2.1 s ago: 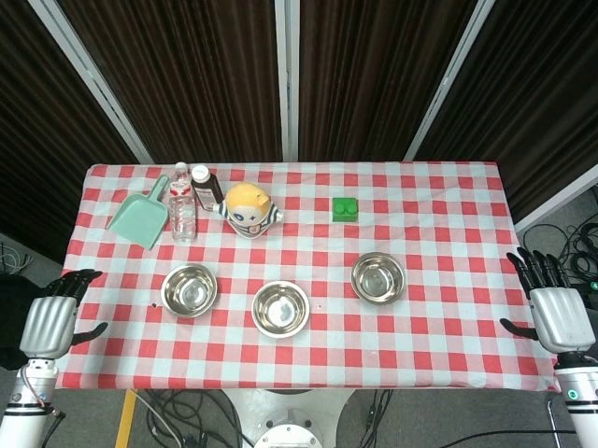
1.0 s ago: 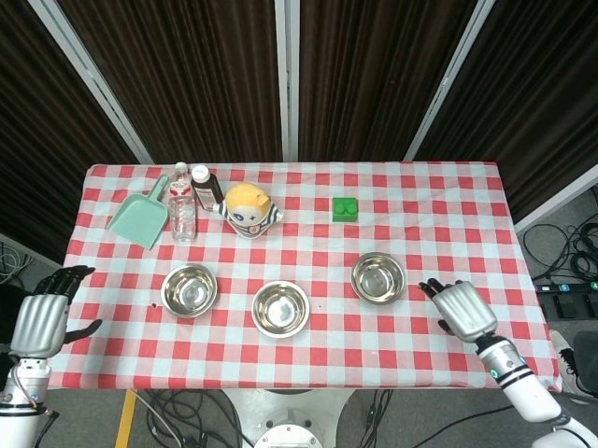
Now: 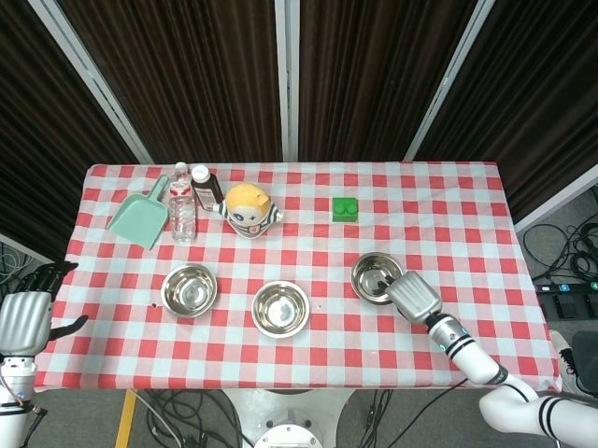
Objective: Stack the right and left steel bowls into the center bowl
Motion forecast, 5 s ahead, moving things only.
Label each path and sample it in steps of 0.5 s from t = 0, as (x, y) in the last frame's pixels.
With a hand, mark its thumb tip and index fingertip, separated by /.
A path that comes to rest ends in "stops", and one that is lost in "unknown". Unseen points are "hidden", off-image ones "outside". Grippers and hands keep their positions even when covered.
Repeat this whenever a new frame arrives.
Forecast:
steel bowl: (378, 278) (378, 277) (376, 274) (371, 272) (328, 276) (290, 293) (282, 306) stops
left robot hand: (87, 316)/(78, 265) (83, 315)/(73, 264) (81, 315)/(72, 264) (81, 316)/(72, 264) (81, 317)/(73, 266) (80, 320)/(72, 268) (77, 321)/(67, 270) (79, 319)/(69, 268) (91, 317)/(86, 267) (119, 324)/(123, 278) (154, 336)/(169, 296)
right robot hand: (398, 309)/(377, 284) (390, 302)/(372, 282) (386, 298)/(371, 281) (380, 299)/(365, 279) (340, 303)/(326, 279) (300, 320)/(284, 299) (294, 327)/(277, 306) (324, 304)/(301, 277) (422, 302)/(404, 250) (481, 309)/(474, 241) (495, 305)/(496, 235)

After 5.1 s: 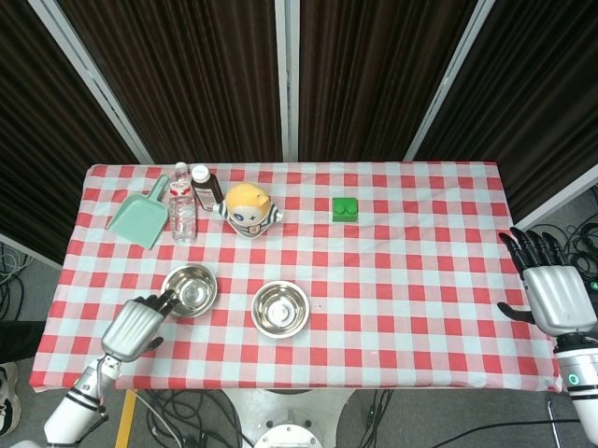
steel bowl: (189, 290) (189, 290) (189, 290) (189, 290) (190, 288) (185, 287) (198, 286) (243, 290) (274, 306) (275, 305) (281, 307)
left robot hand: (162, 339)/(178, 300) (179, 333)/(196, 300) (173, 328)/(190, 298) (178, 318)/(195, 295) (183, 314)/(197, 292) (183, 314)/(193, 292) (195, 313)/(206, 291) (237, 318)/(250, 295) (264, 334)/(282, 312) (263, 333)/(282, 310) (246, 318)/(265, 295)
right robot hand: (498, 304)/(500, 234) (504, 302)/(506, 234) (506, 300)/(510, 232) (506, 300)/(510, 233) (506, 300)/(509, 233) (506, 301)/(510, 233) (510, 296)/(517, 228) (524, 286)/(540, 217) (537, 284)/(557, 213) (540, 280)/(562, 211) (536, 279)/(557, 210)

